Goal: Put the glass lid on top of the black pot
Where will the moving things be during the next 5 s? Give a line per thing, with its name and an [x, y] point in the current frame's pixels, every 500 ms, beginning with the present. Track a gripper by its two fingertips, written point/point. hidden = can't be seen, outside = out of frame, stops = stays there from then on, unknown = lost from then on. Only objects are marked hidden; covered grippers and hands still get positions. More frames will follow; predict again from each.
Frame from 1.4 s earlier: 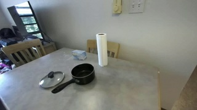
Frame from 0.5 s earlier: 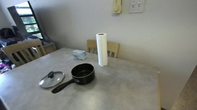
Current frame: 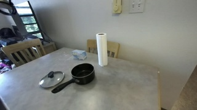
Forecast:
gripper: outside outside [7, 67]/outside [26, 68]/[16, 62] [27, 68]/[16, 62] [27, 68]/[16, 62] [27, 68]/[16, 62] [27, 68]/[16, 62] [29, 68]/[14, 64] [30, 68]/[13, 64] [30, 69]/[11, 67]

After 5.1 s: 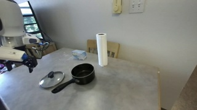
glass lid with black knob: [52, 79] [52, 79] [52, 79] [52, 79] [52, 79] [51, 79] [51, 79] [51, 77] [51, 70] [62, 63] [73, 63]
gripper: [31, 71]/[12, 70] [43, 72]/[27, 73] [42, 73]/[26, 74] [50, 71]/[36, 74] [57, 71]/[45, 76] [58, 75]/[46, 79] [53, 76]/[48, 77] [53, 75]/[48, 76] [52, 67]/[46, 69] [65, 59]/[59, 60] [79, 60]/[73, 62]

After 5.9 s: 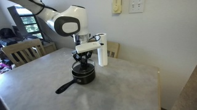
glass lid with black knob: [83, 66] [84, 68] [84, 70] [82, 72] [82, 72] [83, 71] stops
gripper: [86, 63]/[82, 65] [88, 65]/[83, 66] [86, 67]/[81, 69] [84, 69]/[79, 71] [85, 69]/[80, 71] [86, 67]/[81, 70] stops

